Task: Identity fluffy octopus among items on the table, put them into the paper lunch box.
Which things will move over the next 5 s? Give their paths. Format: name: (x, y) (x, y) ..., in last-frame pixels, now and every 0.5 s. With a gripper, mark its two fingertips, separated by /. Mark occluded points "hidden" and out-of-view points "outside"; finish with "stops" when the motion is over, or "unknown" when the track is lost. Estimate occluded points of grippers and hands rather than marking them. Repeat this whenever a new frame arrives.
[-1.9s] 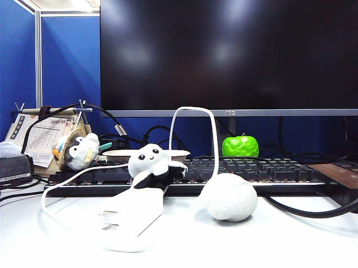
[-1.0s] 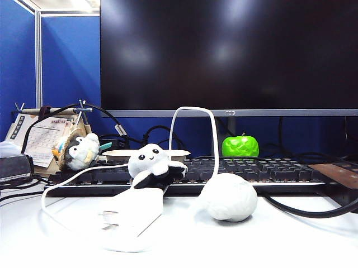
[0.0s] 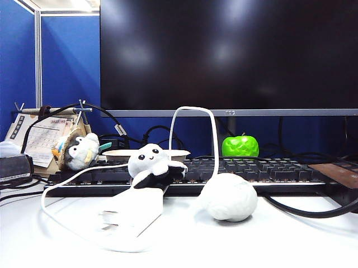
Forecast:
robot's left gripper: outside outside outside outside (74, 41)/(74, 41) (79, 52)/(79, 52) (84, 63)/(86, 61) (101, 129)/(111, 118) (166, 104)/(182, 89) (140, 148)/(168, 137) (138, 149)/(177, 135)
robot's right gripper: outside outside outside outside (293, 3)/(293, 3) (287, 14)/(287, 14) (289, 16)/(289, 16) (288, 17)/(288, 17) (287, 28)/(293, 36) stops

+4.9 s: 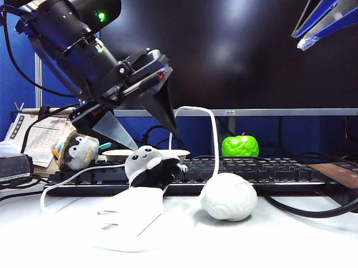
black and white plush octopus: (152, 167) (152, 167) (152, 167) (154, 167) (155, 167) (155, 167) (157, 166) (158, 129) (138, 111) (121, 115) (122, 122)
white charger with cable: (133, 210) (133, 210) (133, 210) (133, 210) (133, 210) (133, 210) (133, 210) (141, 197) (147, 188) stops
robot's left gripper: (138, 150)/(177, 136) (137, 161)/(177, 151) (137, 161)/(177, 151) (134, 166)/(175, 156) (143, 166)/(170, 159) (151, 164)/(161, 161) (152, 162)/(162, 159) (172, 118)/(181, 113) (140, 106)/(148, 105) (119, 108)/(128, 109) (129, 125)/(137, 127)

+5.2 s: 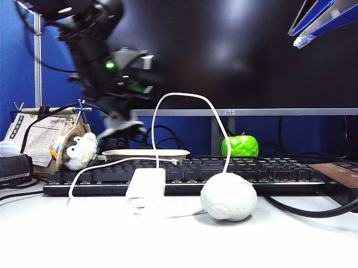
black and white plush octopus: (121, 126) (140, 107) (149, 129) (150, 133) (151, 138) (151, 138) (151, 139) (150, 139) (150, 143) (149, 151) (149, 156)
robot's left gripper: (122, 118)/(130, 120) (141, 91)/(148, 92) (150, 116)/(154, 116) (151, 128)/(155, 128) (152, 132)/(155, 133) (151, 132)/(155, 133) (151, 132)/(155, 133) (151, 134)/(154, 135) (150, 135)/(154, 136) (145, 142)/(156, 144) (136, 140)/(155, 145)
robot's right gripper: (283, 27)/(289, 35) (283, 27)/(289, 35) (282, 27)/(288, 34) (281, 26)/(286, 33) (281, 26)/(286, 33) (271, 21)/(275, 27) (245, 50)/(249, 54) (243, 52)/(247, 55) (242, 54)/(246, 56) (241, 54)/(246, 56) (239, 52)/(243, 55)

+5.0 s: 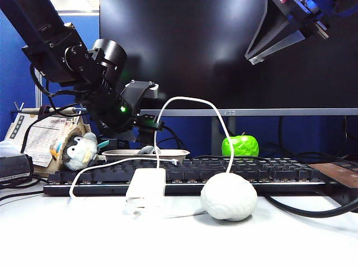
robot's left gripper: (136, 140)/(155, 145) (128, 133)/(148, 138) (118, 113)/(132, 114) (118, 114)/(126, 112) (144, 45)/(147, 43) outside outside outside outside outside outside
robot's right gripper: (239, 52)/(243, 55) (238, 49)/(242, 52) (238, 49)/(242, 52) (241, 55)/(245, 58) (255, 41)/(255, 42) outside outside outside outside outside outside

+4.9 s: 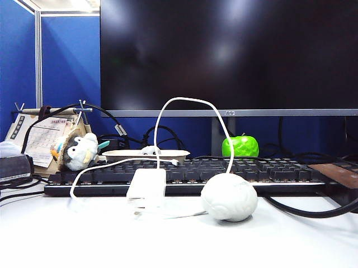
robot's left gripper: outside outside outside outside outside outside outside outside outside (12, 13)/(13, 11) (9, 25)/(10, 24)

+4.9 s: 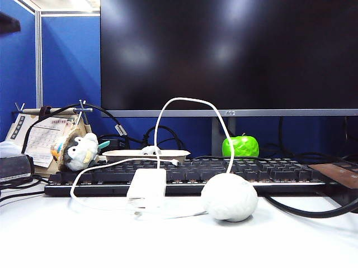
robot's left gripper: (9, 26)/(10, 25) outside outside outside outside stops

